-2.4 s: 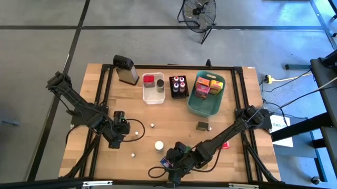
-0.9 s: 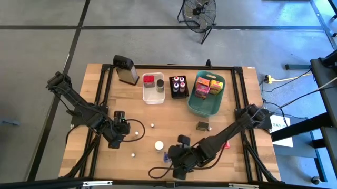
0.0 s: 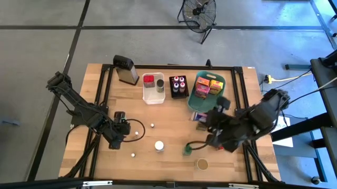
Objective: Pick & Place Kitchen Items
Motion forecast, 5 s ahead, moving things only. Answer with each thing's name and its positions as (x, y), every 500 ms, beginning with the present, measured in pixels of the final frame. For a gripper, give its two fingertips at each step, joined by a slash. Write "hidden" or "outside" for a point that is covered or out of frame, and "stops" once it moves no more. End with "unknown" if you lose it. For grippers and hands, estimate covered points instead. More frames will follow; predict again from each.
blue and purple box: (200, 117) (218, 101) (220, 95) (217, 93) (212, 92) (211, 93) (210, 94) (210, 95) (211, 96) stops
robot's left gripper: (127, 129)/(126, 137) (129, 131)/(128, 139) (131, 134)/(130, 142) (133, 131)/(132, 139) (133, 130)/(133, 138) (134, 130)/(133, 138) stops
robot's right gripper: (200, 121)/(202, 115) (218, 105)/(221, 100) (222, 97)/(224, 92) (218, 95)/(220, 90) (213, 93)/(215, 88) (212, 93)/(214, 89) (210, 92)/(213, 88) (209, 93)/(212, 88) (209, 94)/(213, 86) (203, 89)/(207, 80) (200, 137)/(195, 127)

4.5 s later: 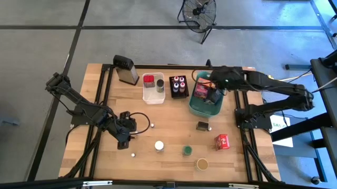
white-lidded spice jar: (159, 146) (159, 146) (159, 146) (159, 146) (159, 146) (159, 146) (159, 146) (159, 146) (159, 147) (157, 138) (155, 116)
robot's left gripper: (135, 130)/(135, 138) (136, 129)/(136, 137) (141, 131)/(140, 139) (146, 129)/(143, 141) (155, 140)/(152, 151) (160, 140)/(157, 152) (160, 140)/(158, 152) (163, 140)/(160, 152) (162, 143)/(160, 152) (160, 141)/(158, 149) (153, 96)/(154, 105)
robot's right gripper: (204, 88)/(208, 80) (201, 136)/(196, 125) (186, 150)/(184, 138) (183, 155)/(180, 143) (182, 162)/(179, 150) stops

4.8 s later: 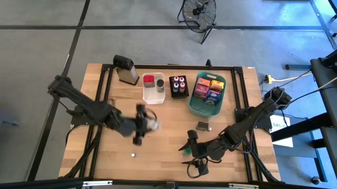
white-lidded spice jar: (154, 125) (155, 102) (156, 80) (157, 70) (156, 68) (155, 68) (155, 70) (156, 71) (158, 72) stops
robot's left gripper: (156, 120)/(155, 128) (150, 73)/(153, 81) (154, 64)/(158, 70) (158, 65)/(162, 70) (156, 63)/(160, 67) (154, 63)/(159, 67) (154, 64)/(159, 68) (155, 65)/(160, 69) (157, 67)/(162, 71) stops

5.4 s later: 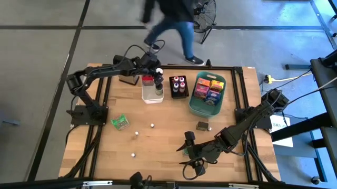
robot's left gripper: (159, 69)/(162, 74) (160, 71)/(163, 76) (160, 71)/(163, 76) (160, 71)/(163, 76) (161, 71)/(164, 76) (160, 70)/(163, 76) (160, 70)/(163, 77) (160, 65)/(163, 72) (155, 71)/(158, 78) (159, 89)/(159, 98) (150, 99)/(150, 107)
robot's right gripper: (180, 163)/(177, 151) (179, 163)/(175, 151) (169, 140)/(169, 130) (168, 112)/(171, 102) (169, 113)/(171, 102) (171, 112)/(172, 102) (169, 110)/(170, 100) (171, 111)/(172, 100) (196, 128)/(193, 117) (207, 132)/(204, 122) (202, 133)/(197, 123)

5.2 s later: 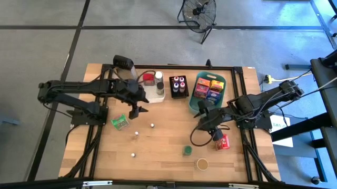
robot's left gripper: (149, 103)/(148, 111) (162, 95)/(161, 107) (160, 90)/(162, 101) (166, 100)/(168, 111) (167, 101)/(169, 111) (167, 100)/(169, 111) (167, 100)/(169, 111) (166, 101)/(168, 111) (166, 102)/(168, 112) (165, 104)/(167, 114) (165, 107)/(166, 117)
robot's right gripper: (198, 129)/(194, 118) (205, 139)/(199, 130) (210, 147)/(204, 137) (217, 163)/(209, 153) (209, 162)/(203, 150) (217, 168)/(212, 156) (213, 170)/(209, 158) (212, 170)/(209, 157) (212, 170)/(209, 157) (212, 167)/(209, 155) (210, 167)/(207, 150)

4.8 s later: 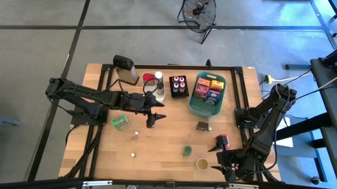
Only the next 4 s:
robot's left gripper: (165, 106)/(166, 116) (164, 105)/(166, 115) (164, 105)/(166, 116) (164, 105)/(166, 116) (164, 104)/(166, 114) (163, 108)/(165, 119) (162, 112)/(164, 124) stops
robot's right gripper: (211, 166)/(209, 152) (213, 171)/(209, 154) (220, 182)/(214, 164) (217, 184)/(212, 166) (210, 180)/(207, 163) (204, 174)/(203, 158) (199, 171)/(198, 155) stops

